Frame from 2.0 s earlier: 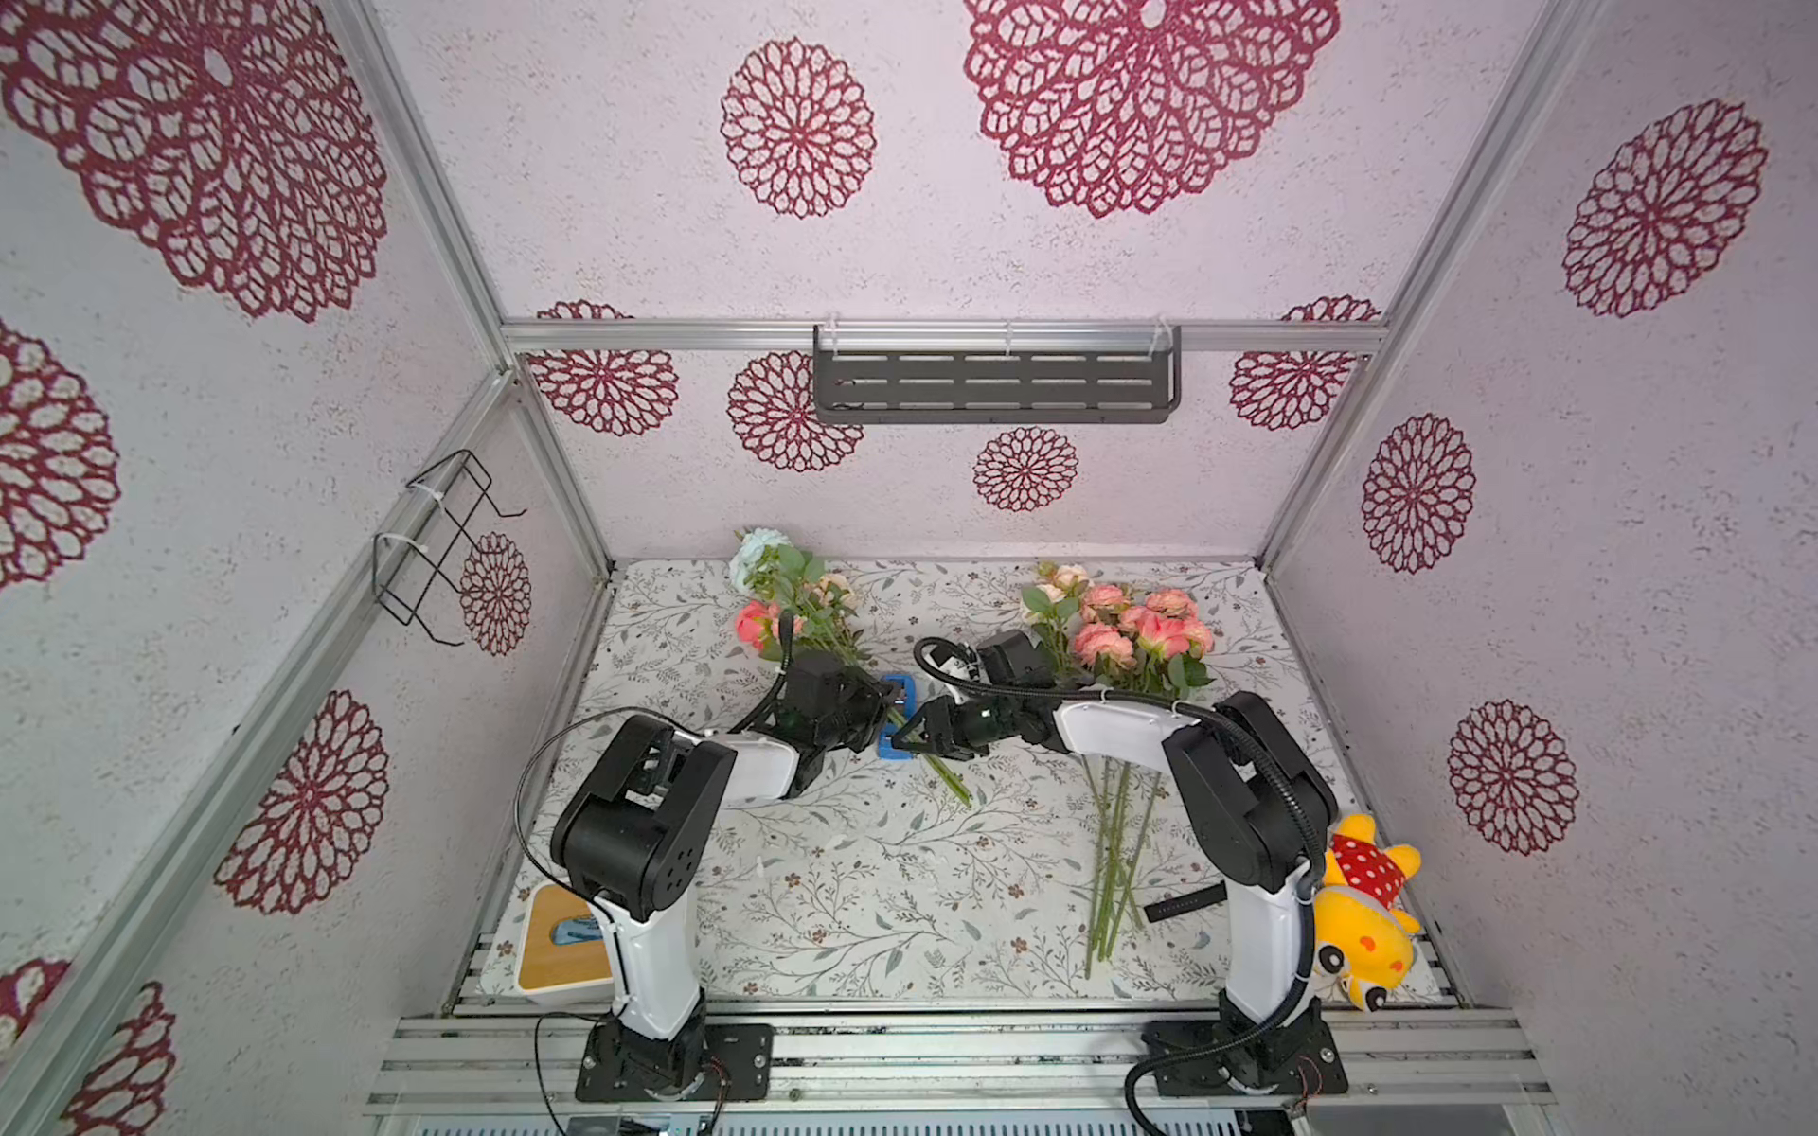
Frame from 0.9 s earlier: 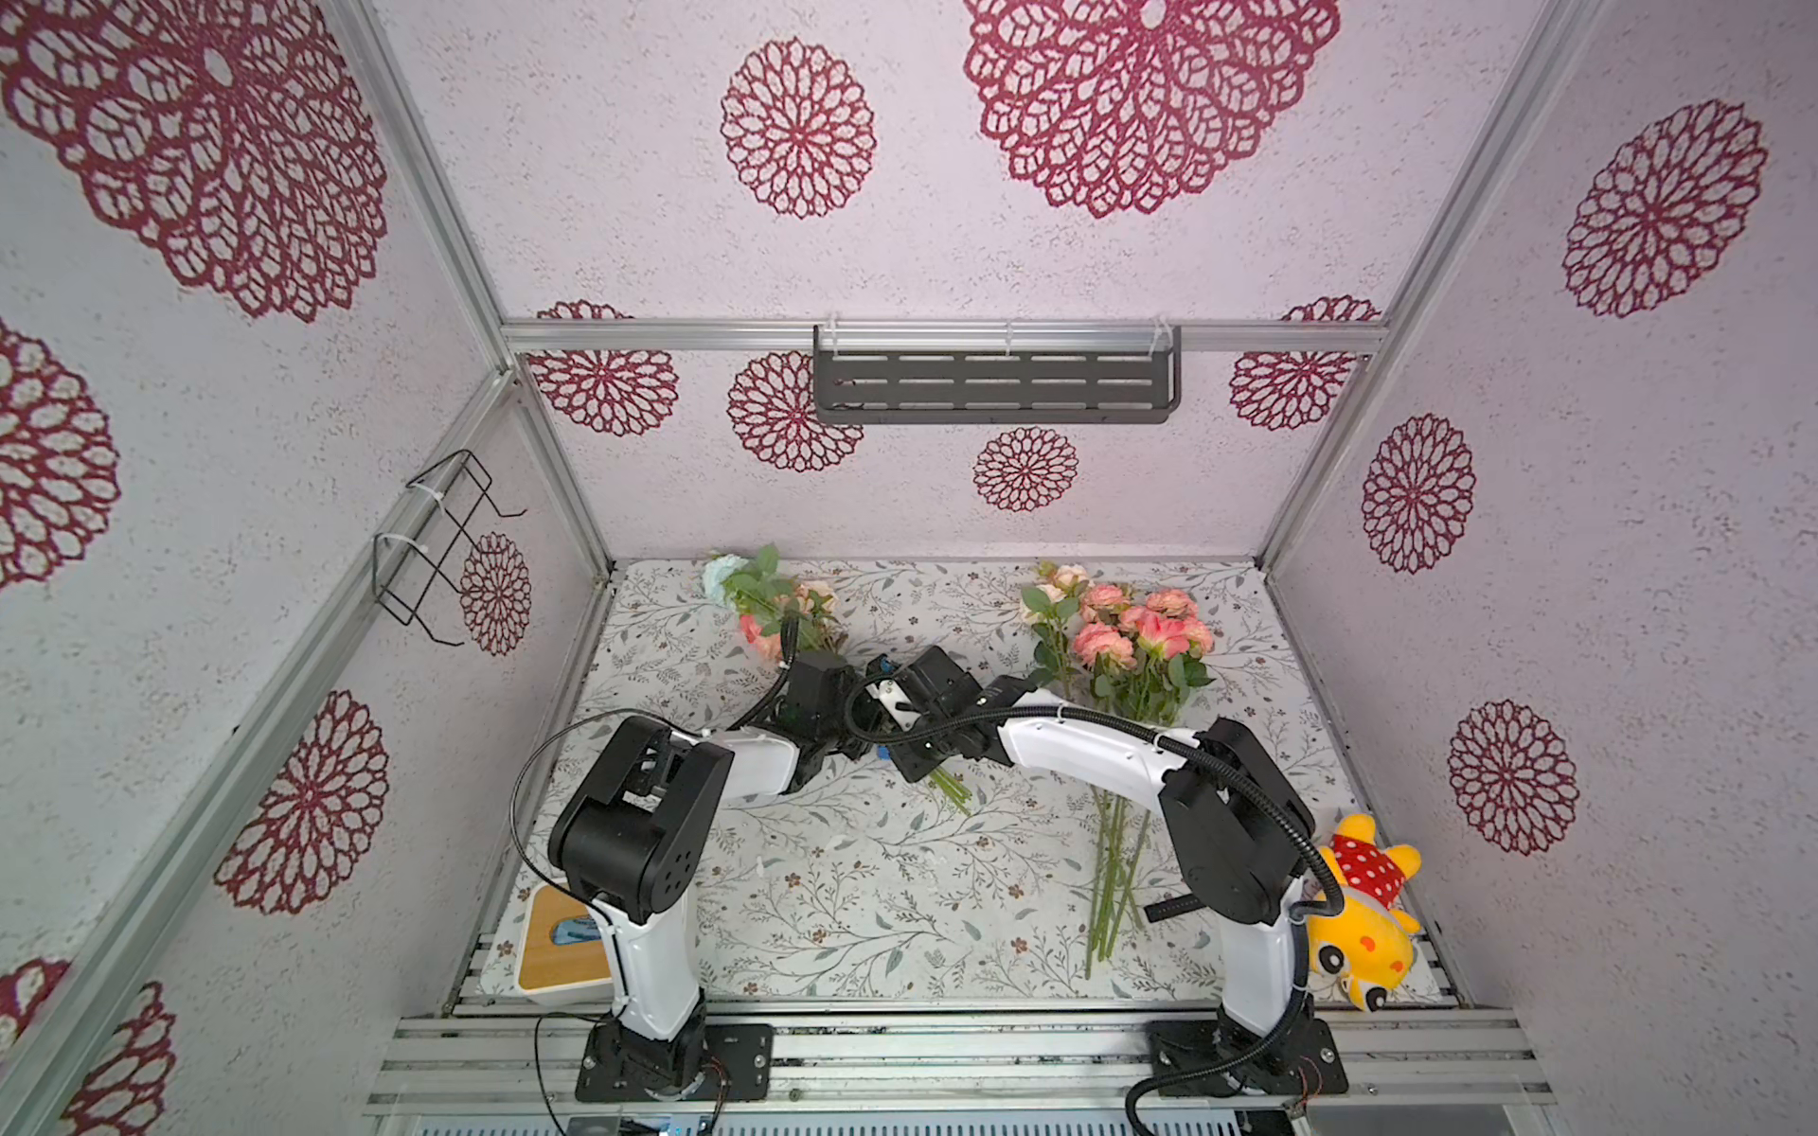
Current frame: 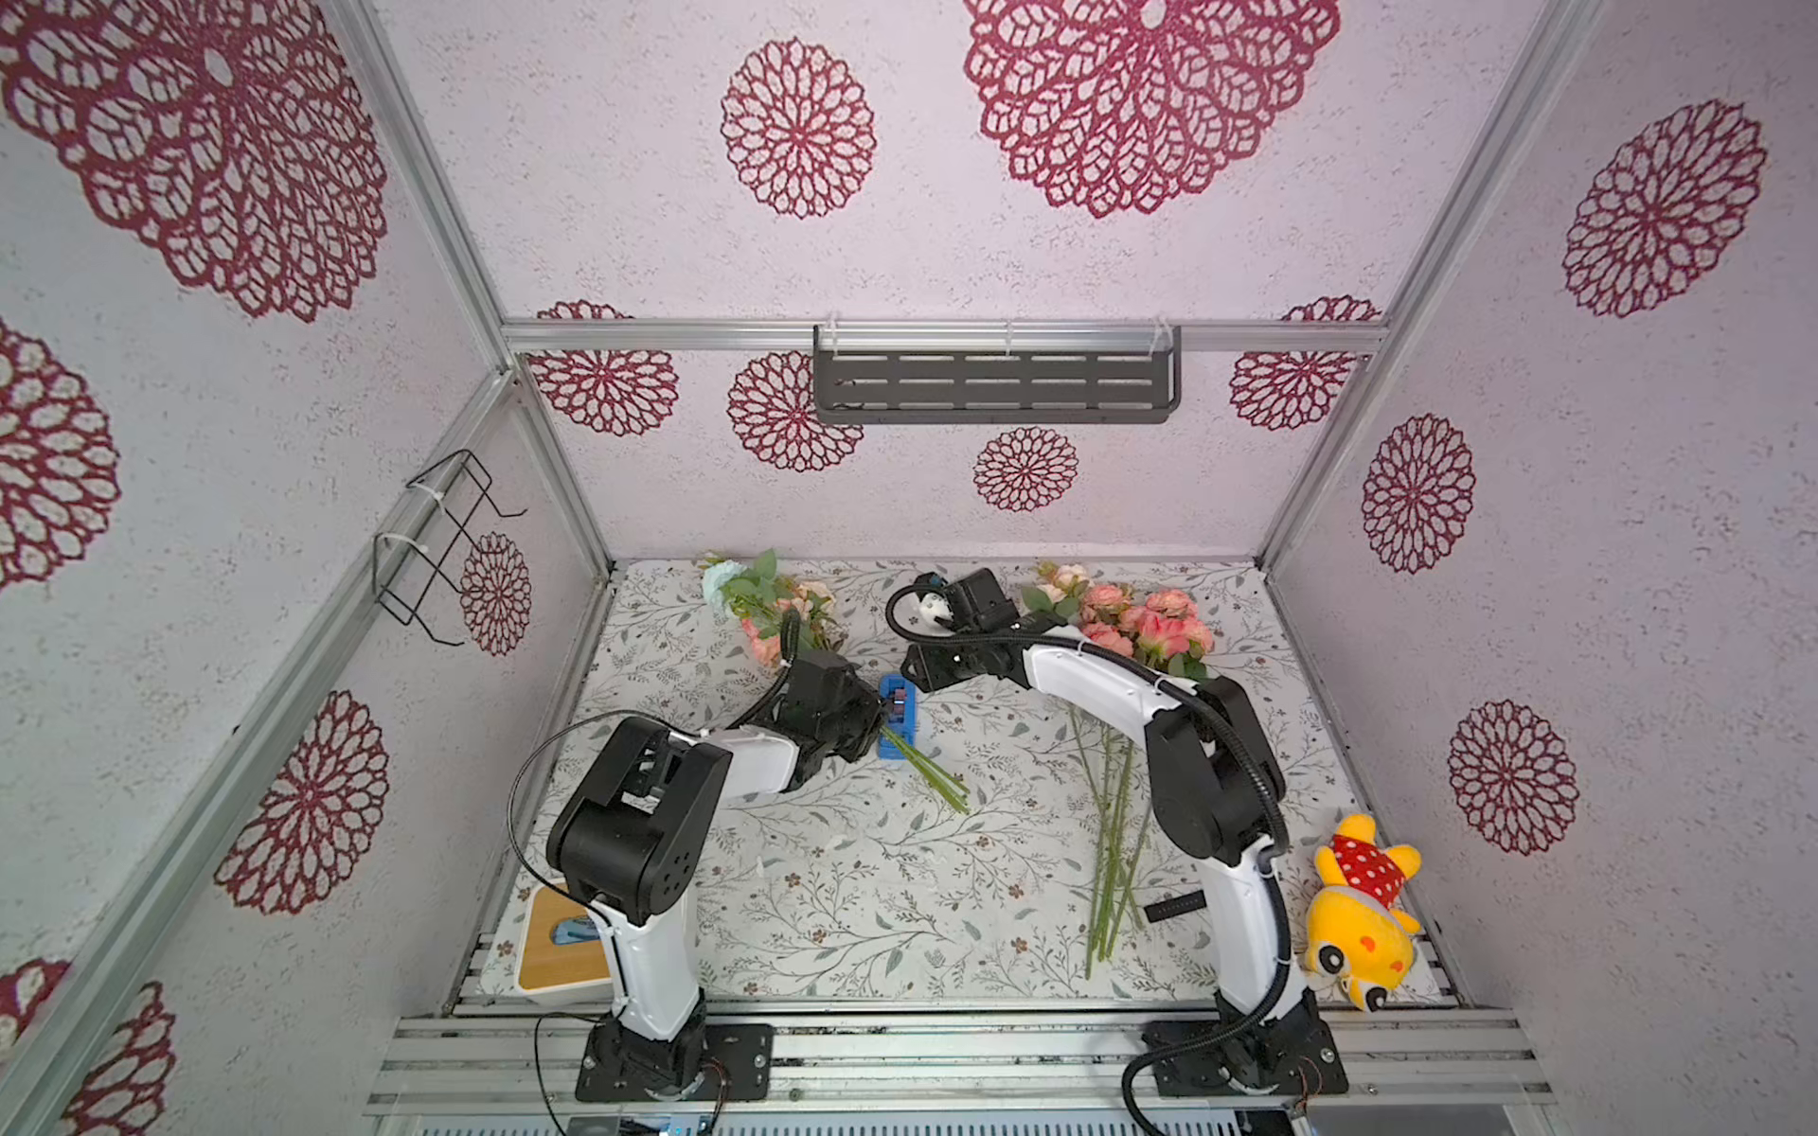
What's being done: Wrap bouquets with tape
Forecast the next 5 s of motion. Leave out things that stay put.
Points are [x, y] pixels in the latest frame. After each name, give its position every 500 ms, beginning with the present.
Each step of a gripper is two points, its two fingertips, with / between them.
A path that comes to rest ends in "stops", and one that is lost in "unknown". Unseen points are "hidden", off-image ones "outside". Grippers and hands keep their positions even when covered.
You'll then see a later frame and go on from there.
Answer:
bouquet with pale blue and pink flowers: [824, 665] [824, 665] [824, 662] [845, 638] stops
robot's right gripper: [902, 671]/[926, 663] [896, 676]/[918, 669] [917, 674]/[934, 669] [936, 672]/[967, 669] [937, 645]/[979, 655] [886, 707]/[909, 709] [895, 733]/[897, 733] [901, 744]/[904, 742] [889, 743]/[914, 730] [897, 737]/[907, 737] [888, 741]/[890, 741]

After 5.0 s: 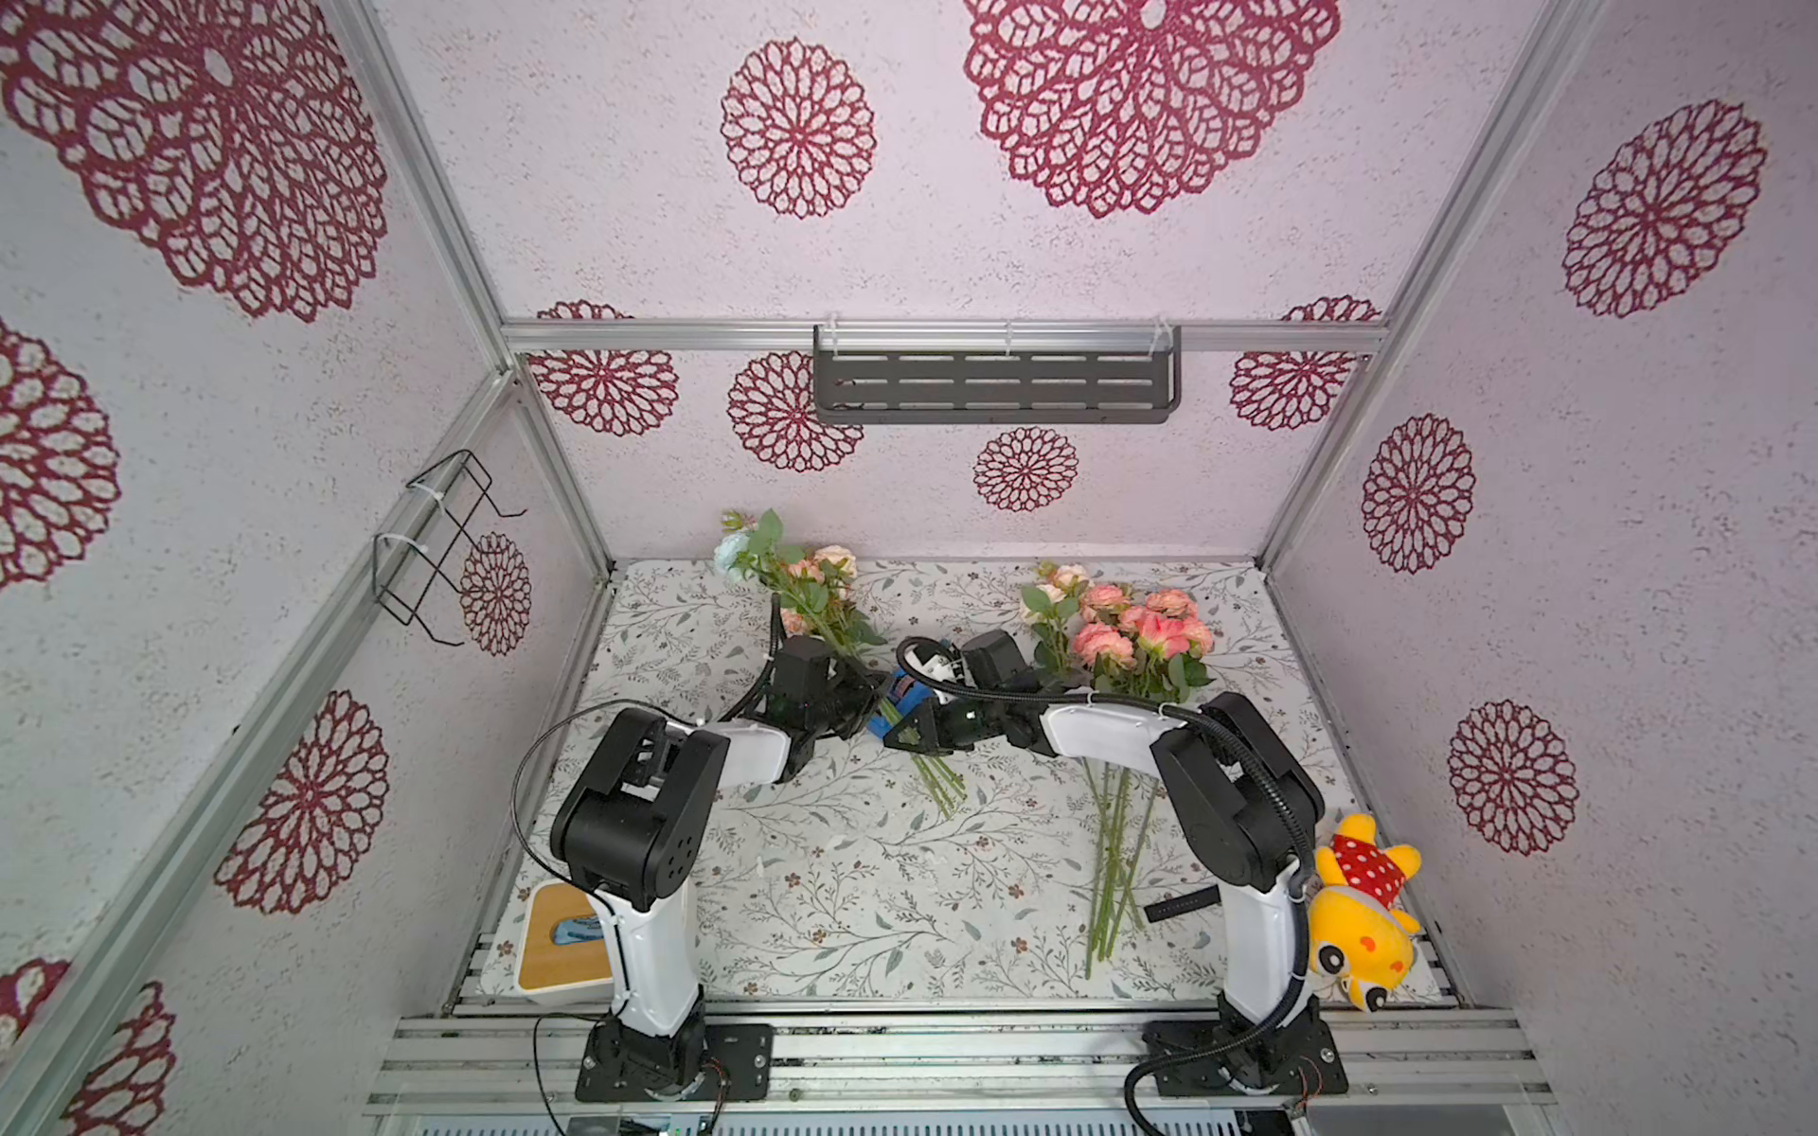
robot's right gripper: [888, 740]/[890, 740] [904, 751]/[907, 749] [905, 750]/[907, 748] [891, 750]/[907, 735] [888, 743]/[915, 739] [896, 745]/[898, 746] [901, 749]/[904, 747] [904, 743]/[907, 740] [902, 738]/[952, 722] [895, 727]/[914, 734] [896, 732]/[898, 733]

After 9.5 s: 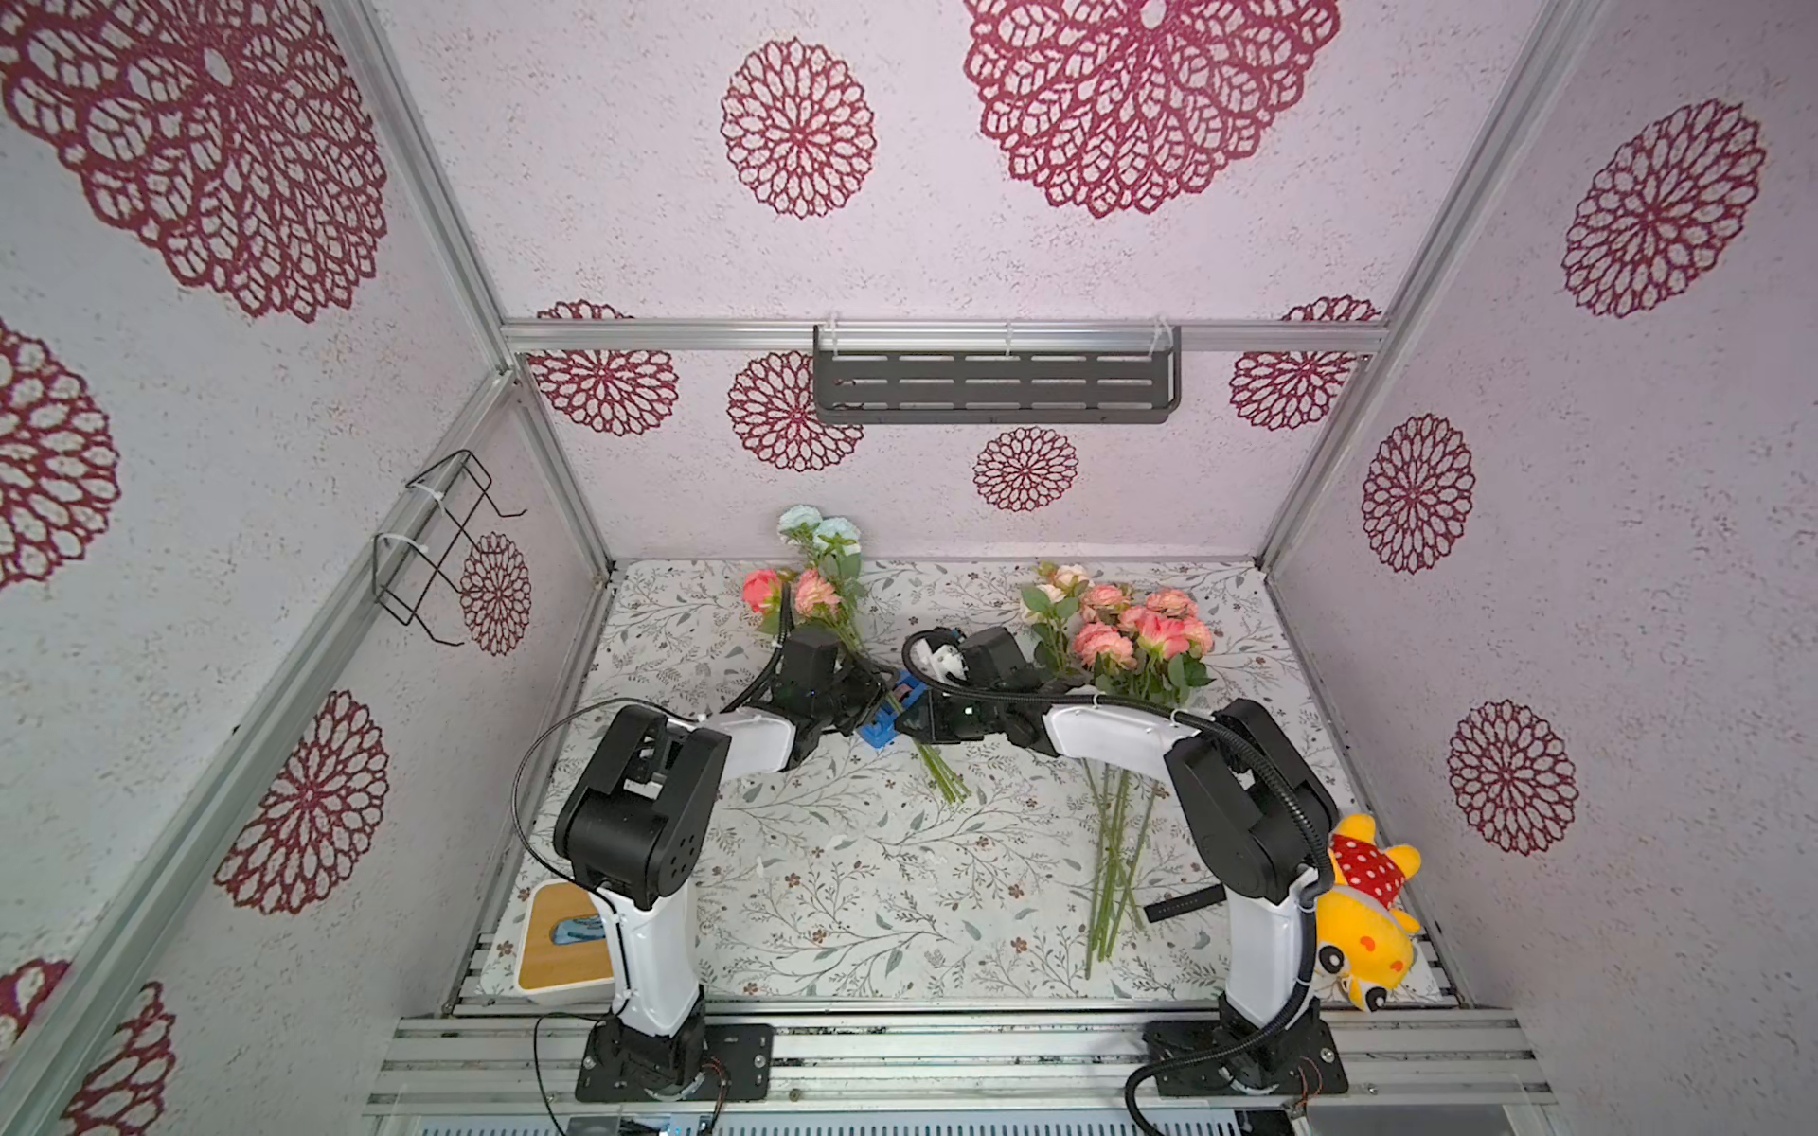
robot's right gripper: [896, 726]/[900, 726] [895, 734]/[900, 731] [892, 745]/[927, 736] [889, 742]/[897, 746] [894, 743]/[897, 743] [911, 745]/[914, 743] [906, 746]/[909, 744] [896, 753]/[917, 740] [908, 706]/[942, 694] [909, 675]/[935, 670] [915, 681]/[932, 677]

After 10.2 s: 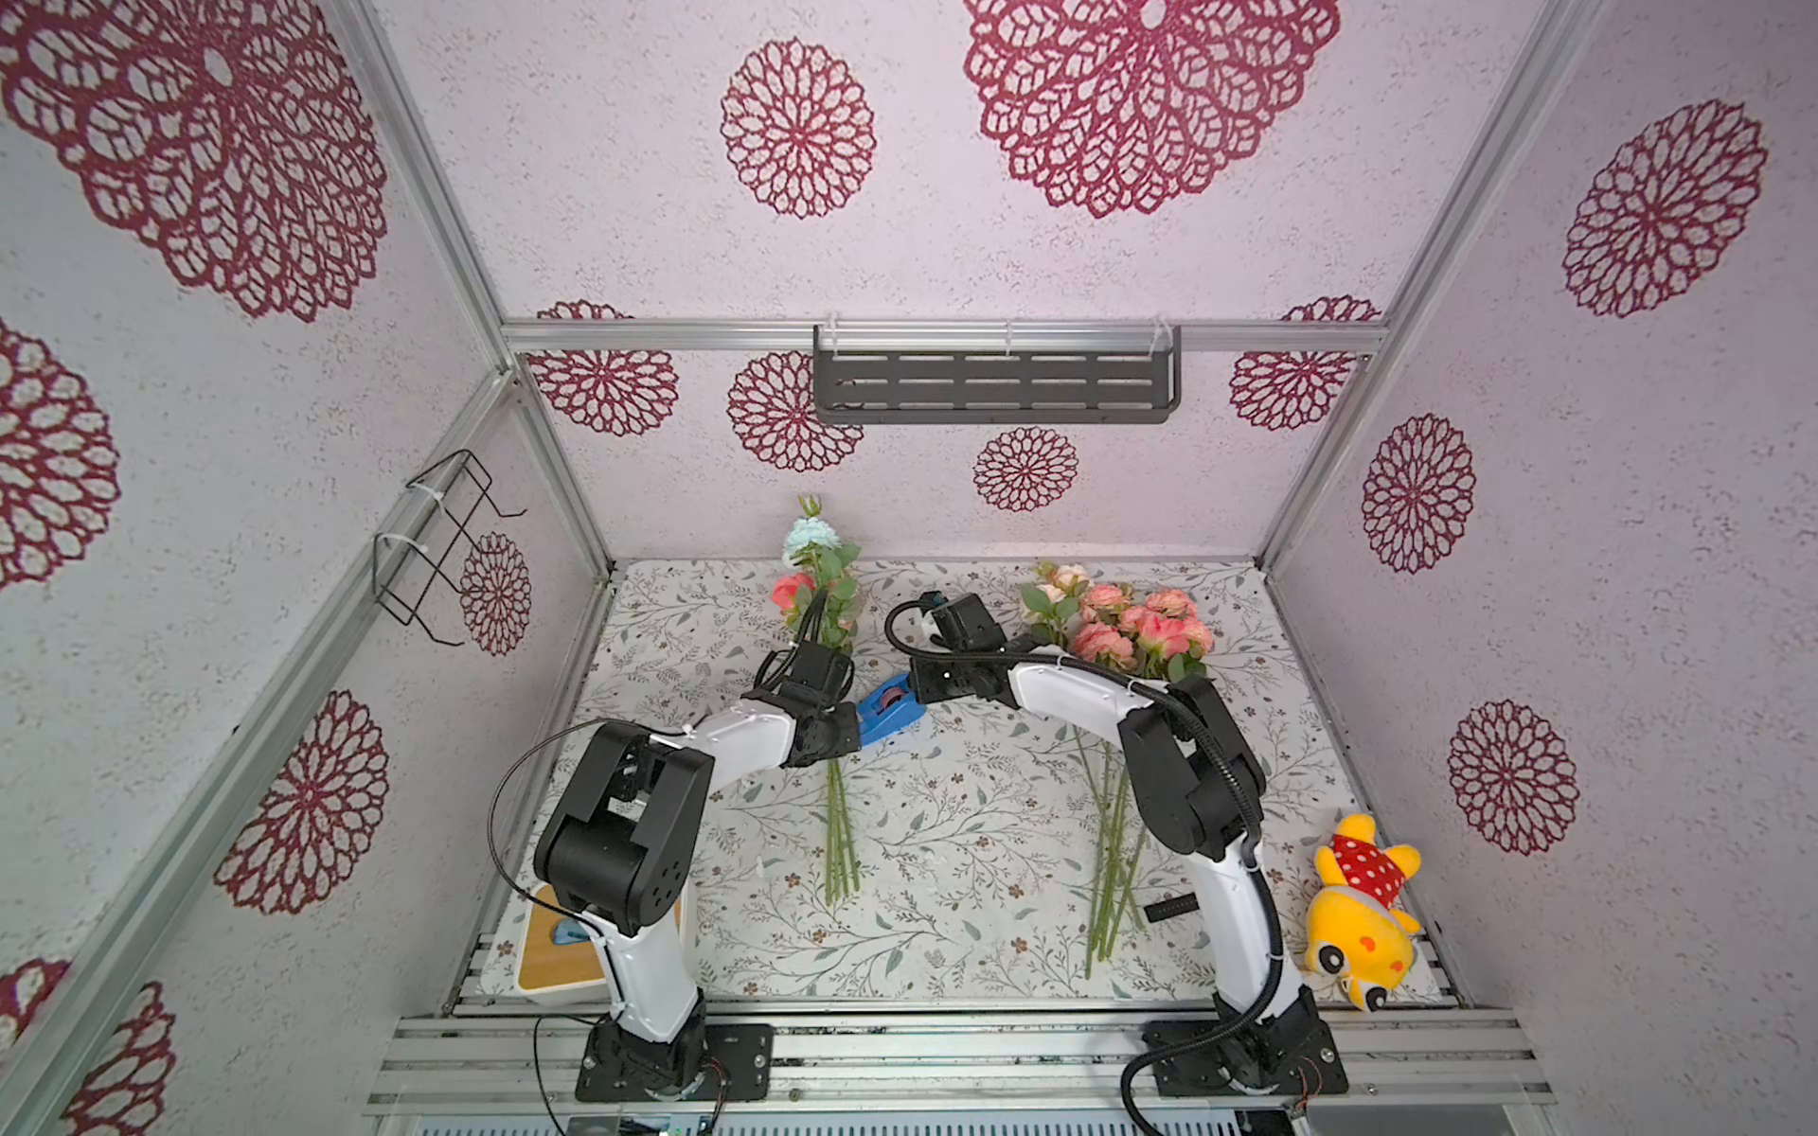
bouquet with pale blue and pink flowers: [824, 679] [824, 683] [824, 684] [824, 684] [820, 684] [815, 684] [815, 682] [786, 672] [776, 586] [776, 565] [776, 554]
robot's left gripper: [830, 739]/[837, 738] [833, 744]/[839, 743] [836, 744]/[842, 743] [836, 744]/[842, 743] [834, 743]/[840, 741] [830, 741]/[836, 739] [825, 739]/[831, 737] [813, 732]/[818, 729] [821, 649]/[826, 646] [832, 616]/[836, 613] [834, 615]/[838, 612]
robot's right gripper: [914, 682]/[921, 680] [910, 685]/[943, 679] [862, 732]/[911, 716] [857, 729]/[904, 716] [854, 730]/[902, 715] [858, 729]/[906, 708] [862, 733]/[910, 709] [847, 728]/[904, 702] [860, 700]/[903, 693] [843, 688]/[874, 687] [850, 672]/[878, 670]

